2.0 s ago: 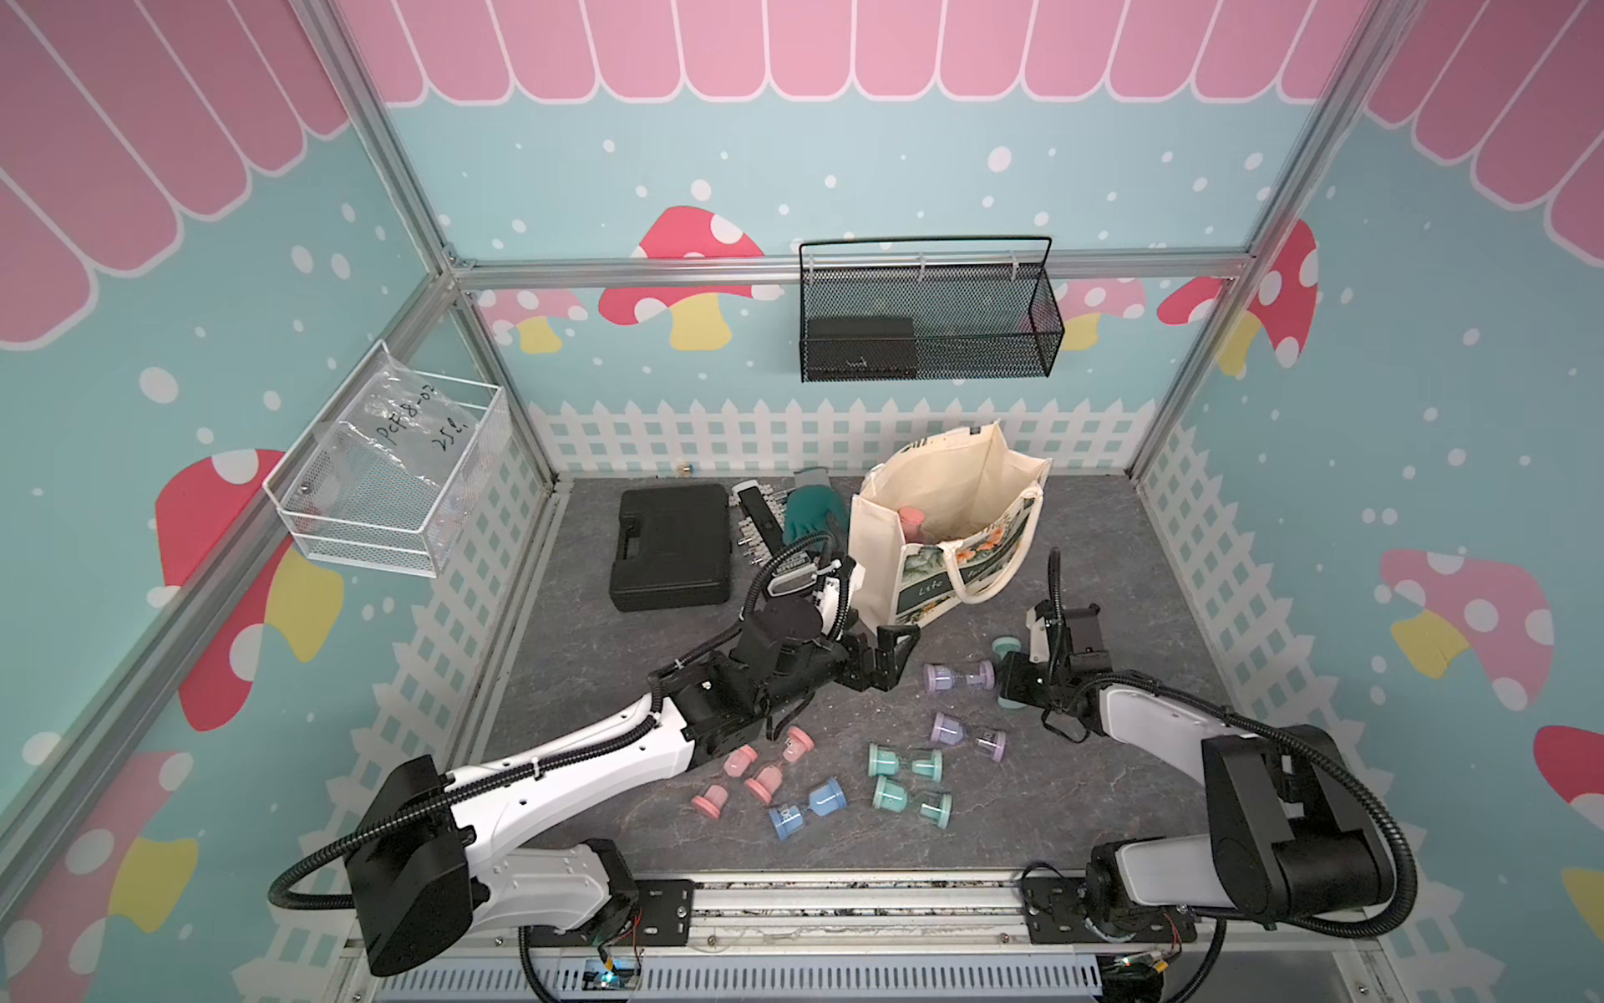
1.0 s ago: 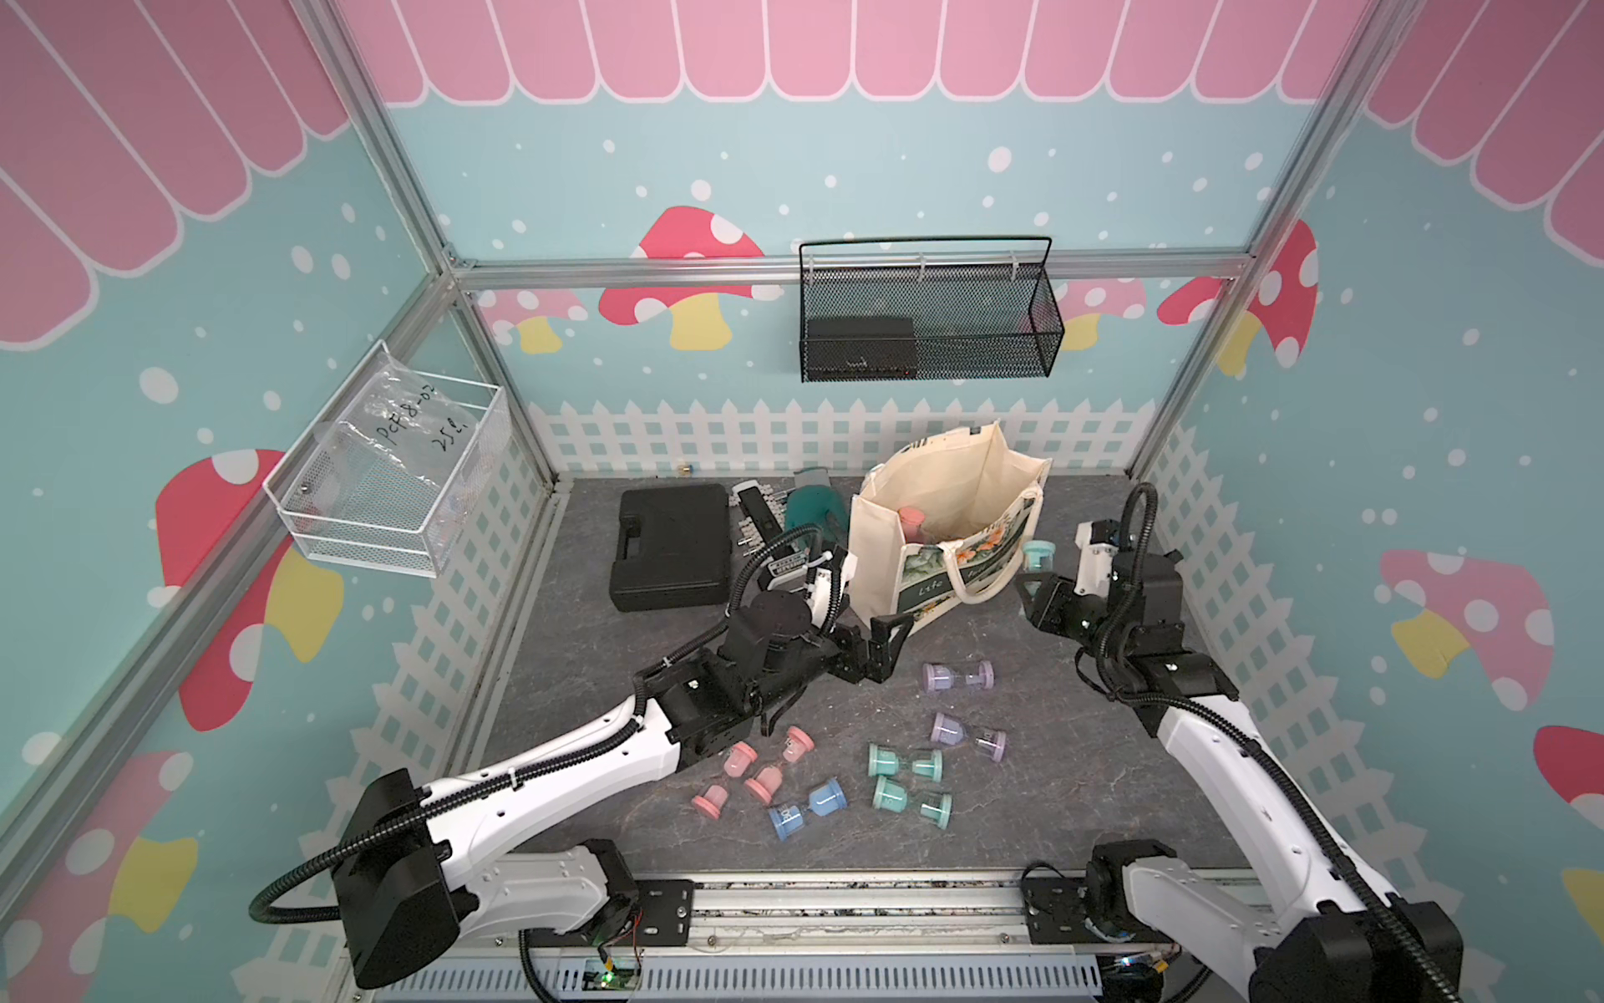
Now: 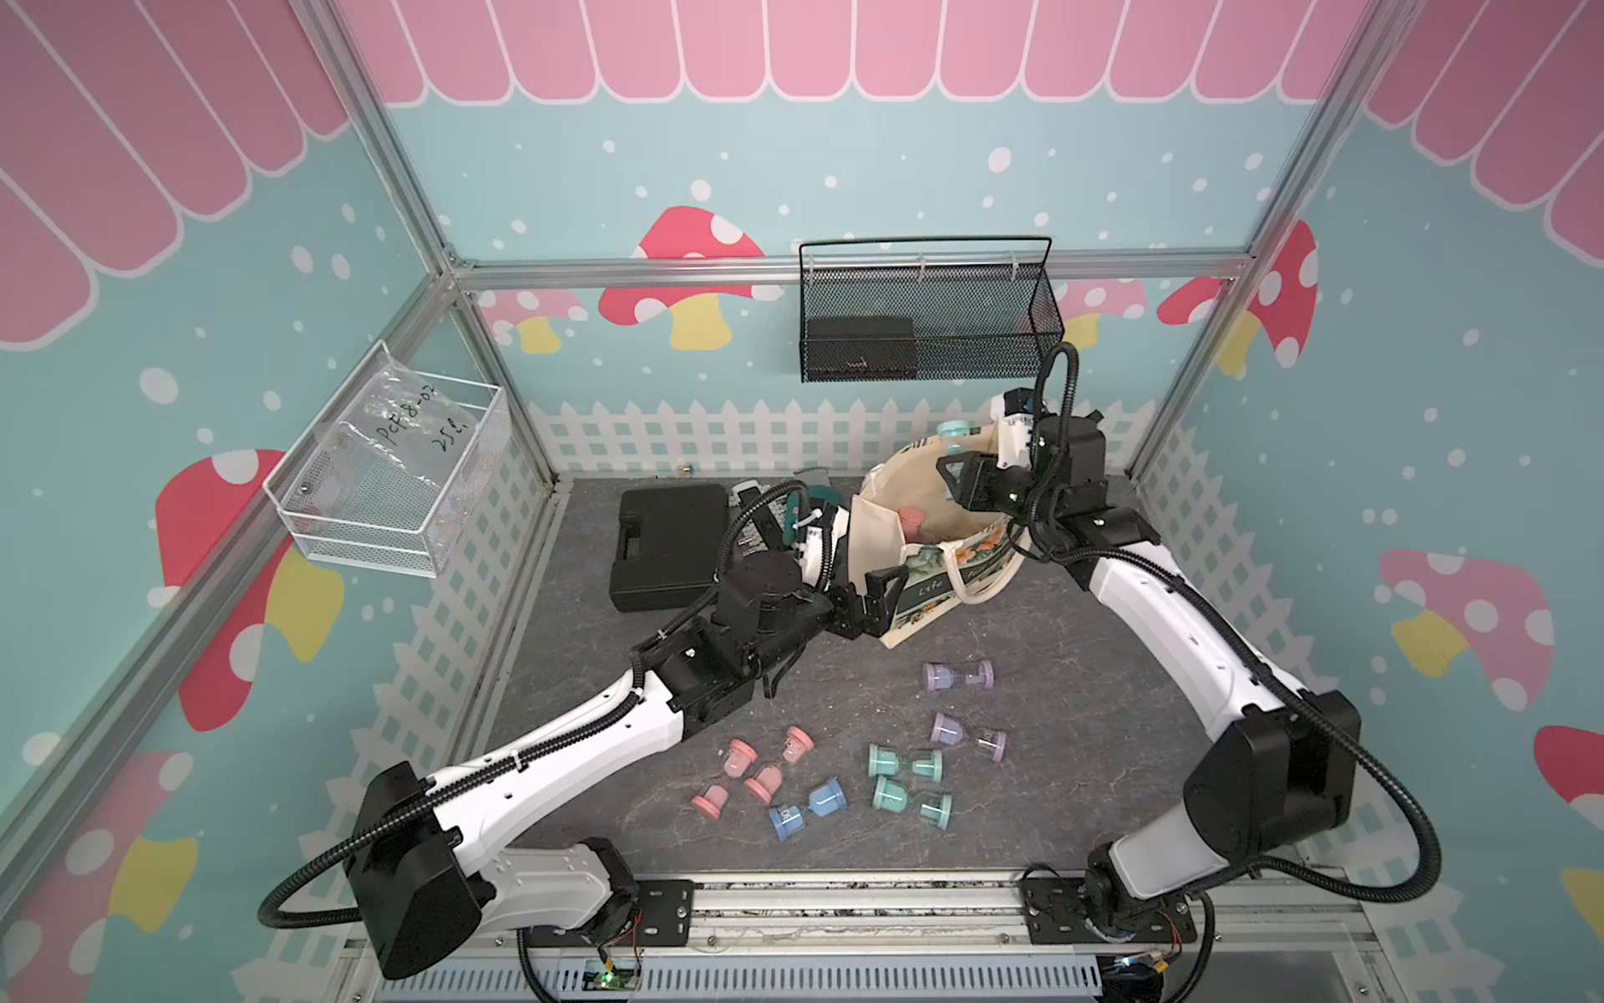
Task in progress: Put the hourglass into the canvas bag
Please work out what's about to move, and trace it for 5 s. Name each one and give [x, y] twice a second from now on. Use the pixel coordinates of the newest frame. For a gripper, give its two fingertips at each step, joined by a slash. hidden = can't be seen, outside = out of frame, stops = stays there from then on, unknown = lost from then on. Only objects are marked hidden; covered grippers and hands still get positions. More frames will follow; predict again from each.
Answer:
teal hourglass: [957, 456] hidden hidden hidden hidden hidden [955, 527] stops
robot's left gripper: [843, 552]/[906, 574] [837, 547]/[899, 566] [835, 547]/[897, 564] [833, 550]/[895, 568] [831, 551]/[892, 568] [822, 558]/[884, 575] [818, 589]/[880, 608] [819, 619]/[879, 637] [816, 627]/[876, 644] [813, 623]/[874, 641] [820, 604]/[882, 627]
robot's right gripper: [942, 462]/[962, 464] [918, 496]/[940, 495] [916, 528]/[937, 525] [914, 529]/[943, 525] [901, 511]/[940, 506] [922, 481]/[965, 474] [947, 569]/[993, 564] [961, 654]/[1007, 655] [944, 688]/[986, 692] [931, 671]/[967, 690] [936, 656]/[969, 683]

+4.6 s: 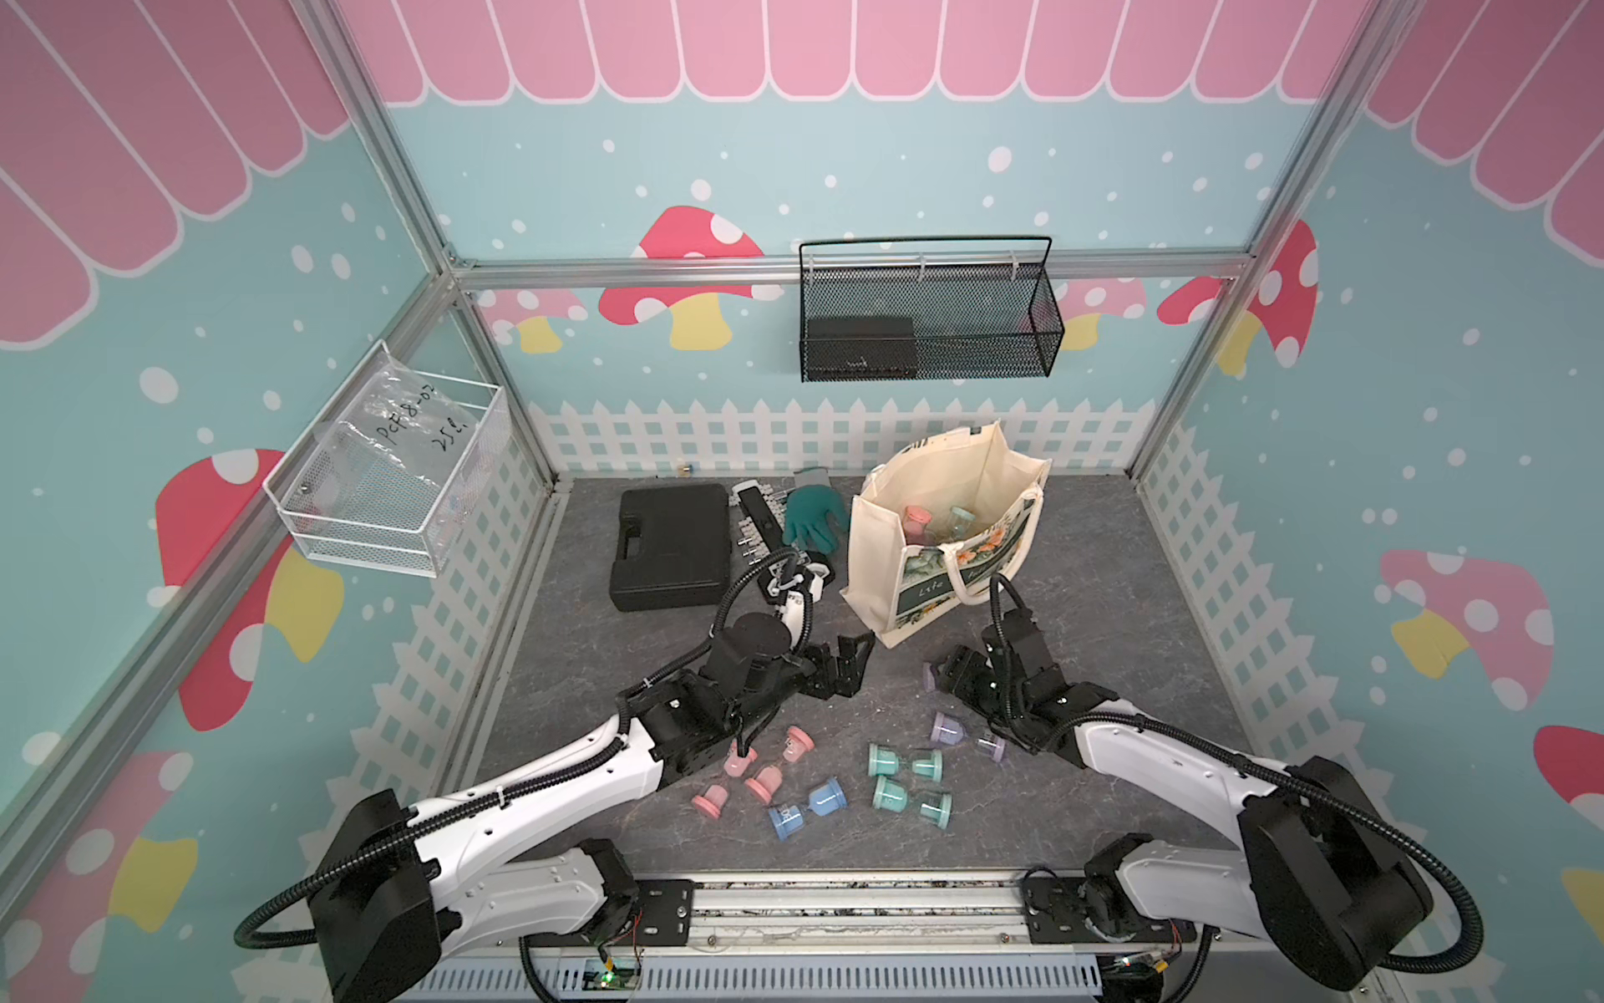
purple hourglass: [957, 677] [953, 670] [952, 665] [965, 669] [988, 668] [1015, 611] [1042, 553] [1015, 477] [967, 461] [952, 476] hidden
robot's left gripper: [812, 622]/[873, 640] [819, 604]/[881, 629] [817, 606]/[879, 631] [817, 606]/[879, 631] [816, 606]/[879, 630] [813, 602]/[876, 626] [822, 572]/[886, 596] [835, 552]/[899, 575] [843, 542]/[905, 563] stops
robot's right gripper: [934, 666]/[967, 688] [938, 657]/[971, 686] [939, 646]/[972, 670] [948, 648]/[972, 663] [968, 663]/[987, 675] [985, 634]/[1002, 646] [1019, 557]/[1038, 568] [993, 457]/[1014, 462] [945, 462]/[966, 464] [931, 491]/[952, 490] [929, 506]/[951, 504]

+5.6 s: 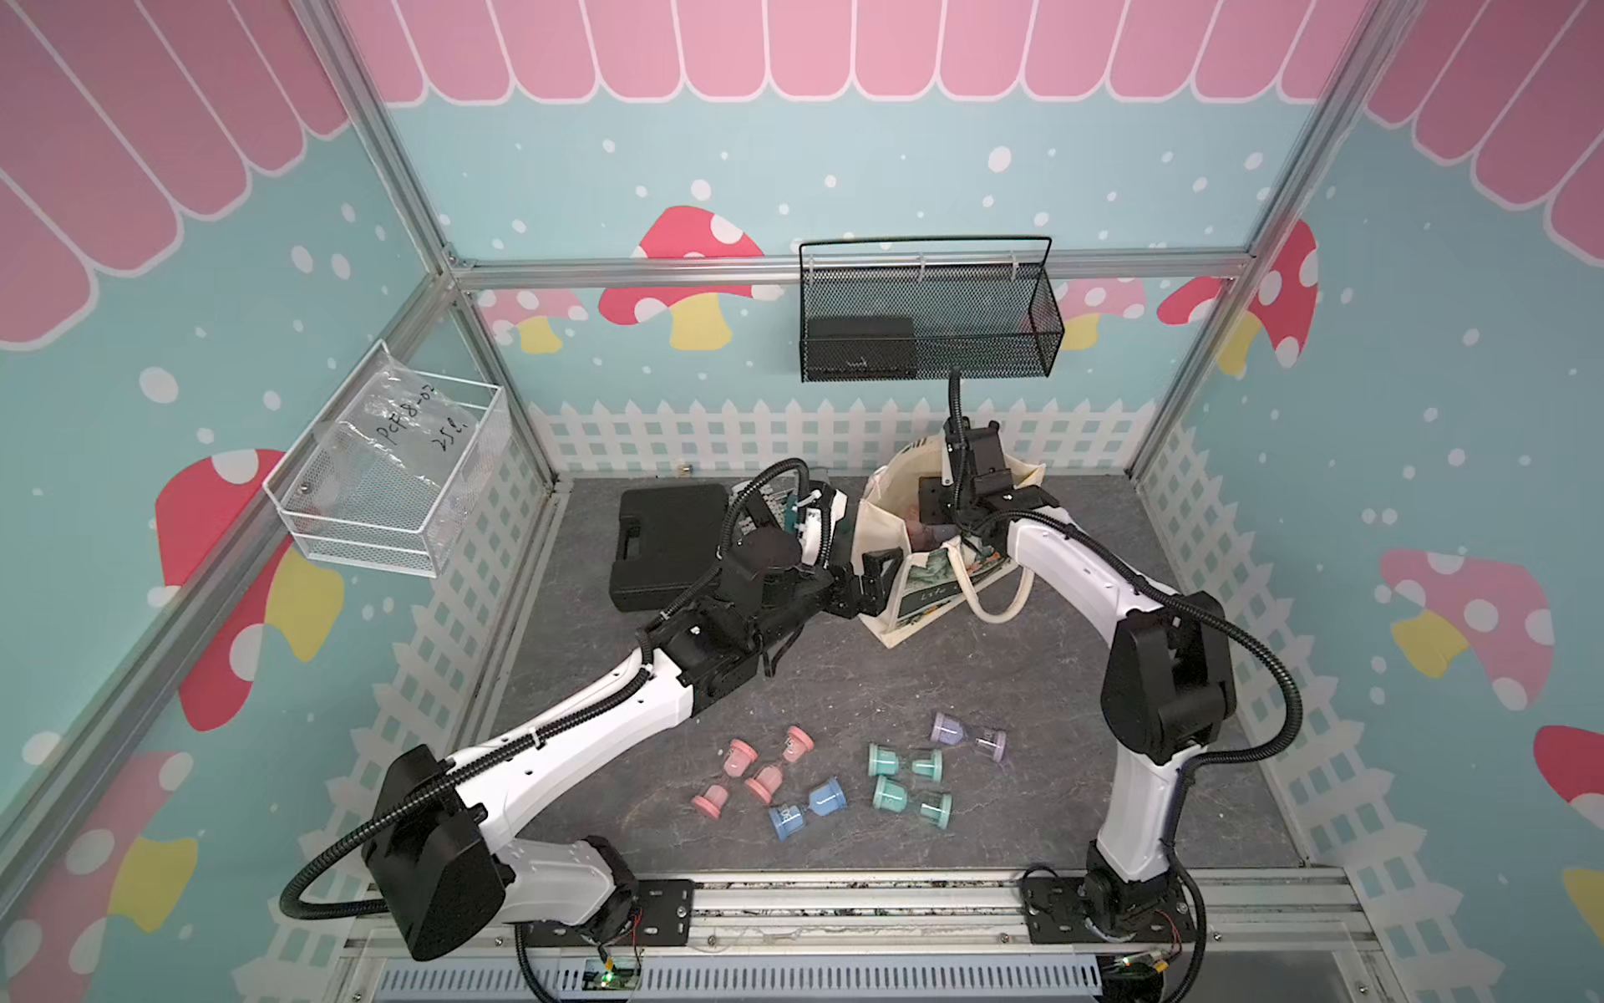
purple hourglass: [967, 737] [967, 737] [967, 737] [967, 737] [967, 737] [975, 729] [985, 718] [994, 709] [998, 705] hidden hidden
robot's left gripper: [839, 538]/[901, 558] [833, 538]/[895, 557] [820, 559]/[881, 577] [824, 600]/[883, 621] [825, 638]/[884, 655] [823, 638]/[882, 654] [822, 637]/[881, 653] [825, 636]/[884, 652] stops
robot's right gripper: [921, 494]/[954, 493] [917, 461]/[958, 460] [918, 497]/[964, 489] [917, 626]/[964, 614] [919, 717]/[966, 705] [930, 737]/[981, 724] [946, 720]/[996, 708] [971, 700]/[1014, 695] [973, 694]/[1008, 690] [975, 694]/[1008, 690] [979, 676]/[1013, 674]

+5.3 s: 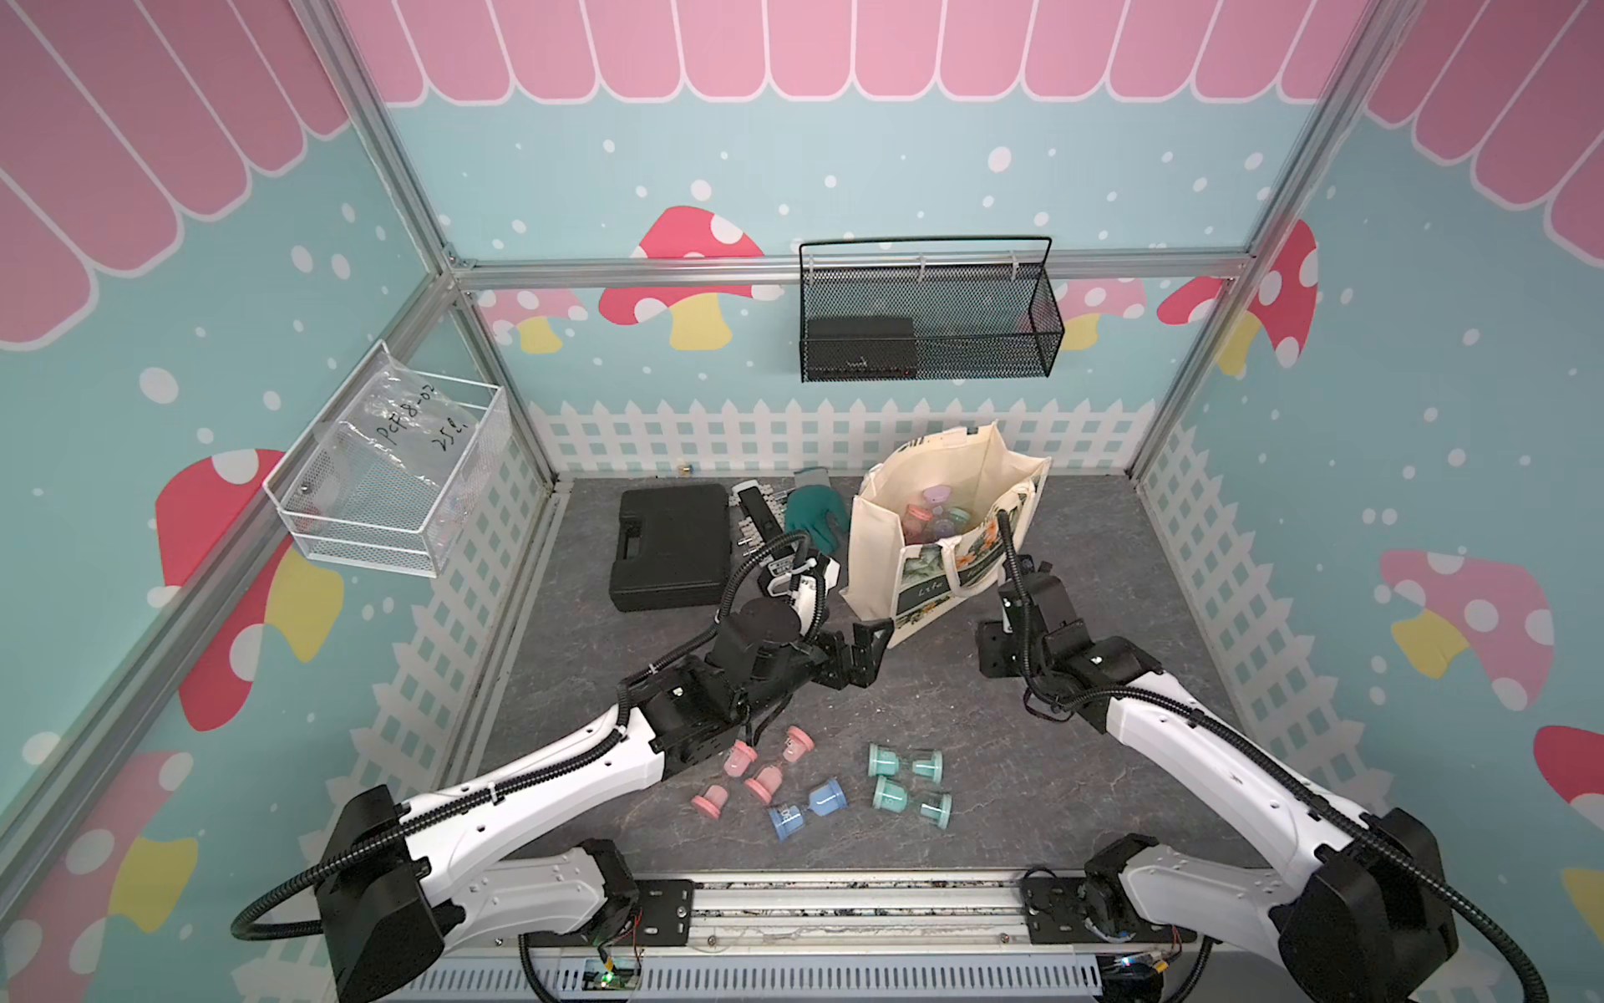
robot's left gripper: [830, 608]/[892, 629] [840, 571]/[904, 596] [831, 557]/[896, 579] [827, 552]/[891, 572] [826, 551]/[891, 571] [823, 549]/[888, 568] [816, 549]/[881, 568] [798, 575]/[862, 596] [776, 616]/[838, 637] [761, 640]/[823, 656] [757, 644]/[820, 658]
robot's right gripper: [980, 637]/[1014, 636] [970, 519]/[1006, 518] [914, 456]/[948, 451] [896, 489]/[925, 483] [902, 505]/[925, 501] [896, 502]/[933, 496] [899, 478]/[941, 470] [865, 530]/[908, 511] [855, 656]/[892, 627] [858, 742]/[893, 708] [863, 764]/[898, 729]

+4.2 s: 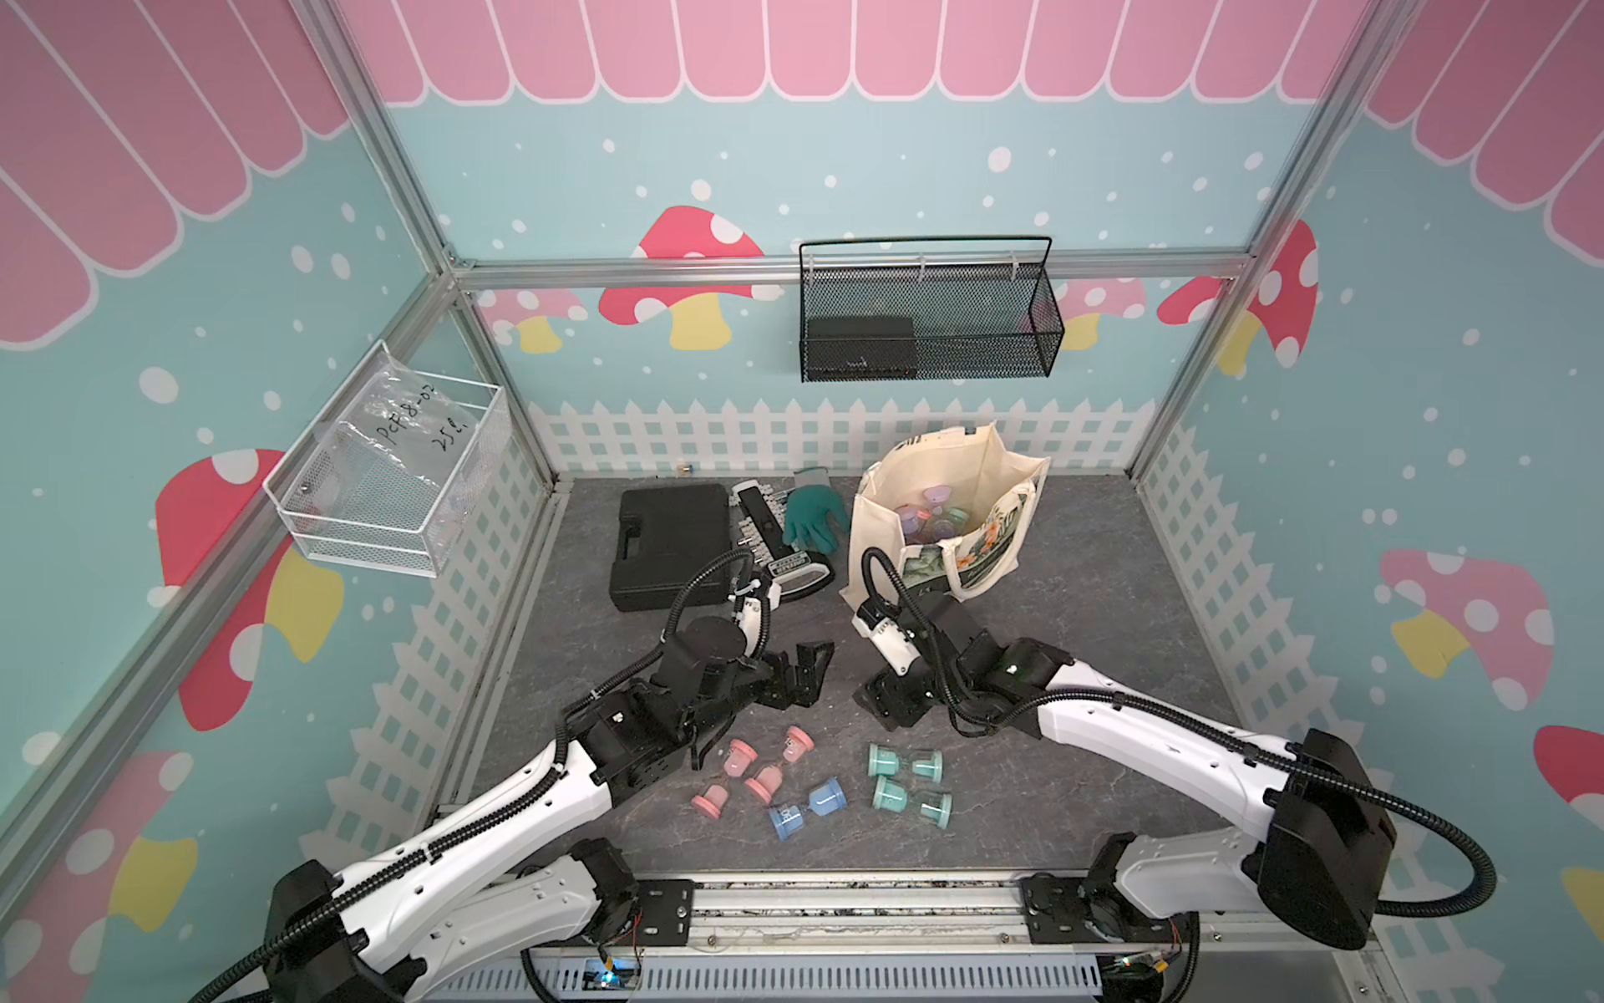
teal hourglass: [905, 762] [911, 761] [916, 760] [923, 756] [928, 748] [929, 738] [927, 714] [927, 648] [933, 557] [939, 503] hidden
robot's left gripper: [770, 630]/[832, 649] [759, 643]/[822, 657] [756, 644]/[819, 657] [757, 644]/[820, 658] [759, 645]/[822, 658] [760, 641]/[823, 654] [763, 631]/[826, 644] [766, 604]/[830, 620] [779, 576]/[844, 595] [799, 564]/[864, 584] [815, 559]/[878, 579]
robot's right gripper: [856, 697]/[892, 665] [859, 760]/[893, 725] [867, 764]/[903, 730] [885, 748]/[917, 723] [894, 739]/[917, 721] [898, 729]/[921, 713] [889, 693]/[914, 679] [880, 616]/[906, 604] [900, 499]/[930, 490] [909, 446]/[939, 440] [910, 481]/[937, 476]

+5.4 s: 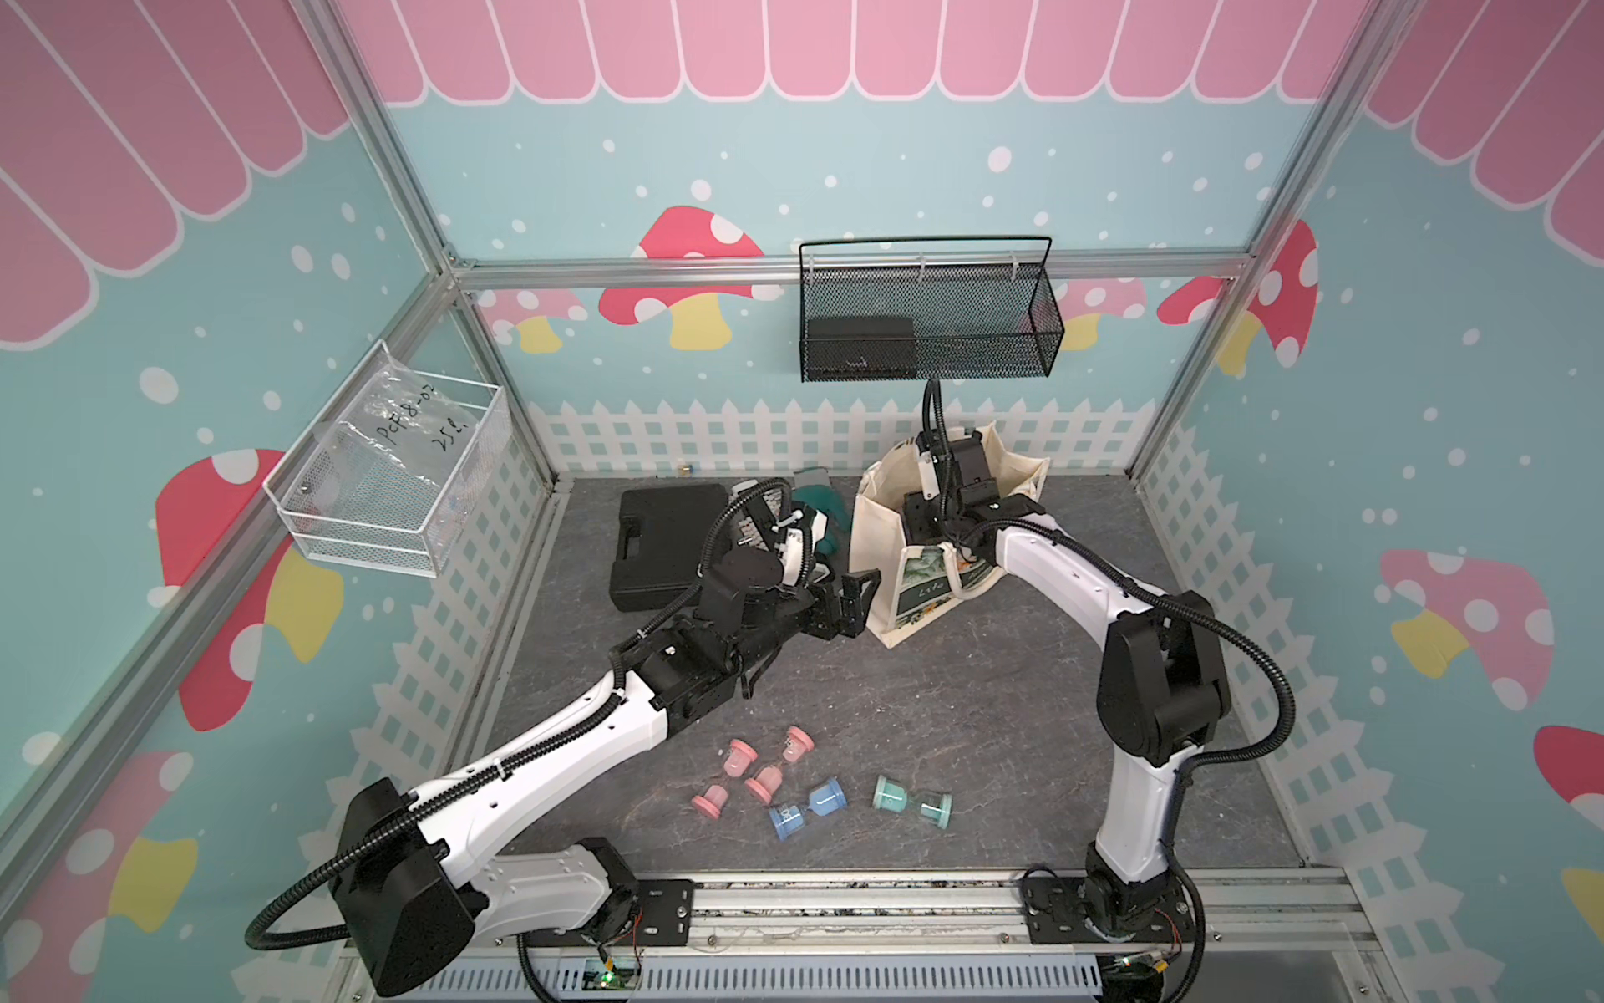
robot's left gripper: [816, 558]/[879, 579] [816, 558]/[879, 578] [814, 557]/[877, 577] [790, 575]/[853, 596] [764, 617]/[826, 639] [751, 640]/[813, 659] [745, 650]/[807, 668] stops
robot's right gripper: [908, 508]/[933, 502] [908, 503]/[939, 496] [908, 478]/[948, 468] [878, 539]/[920, 519] [865, 658]/[902, 630] [858, 745]/[891, 711] [864, 800]/[895, 763] [873, 807]/[903, 774] [879, 797]/[901, 774] [875, 785]/[897, 765] [860, 732]/[884, 715]

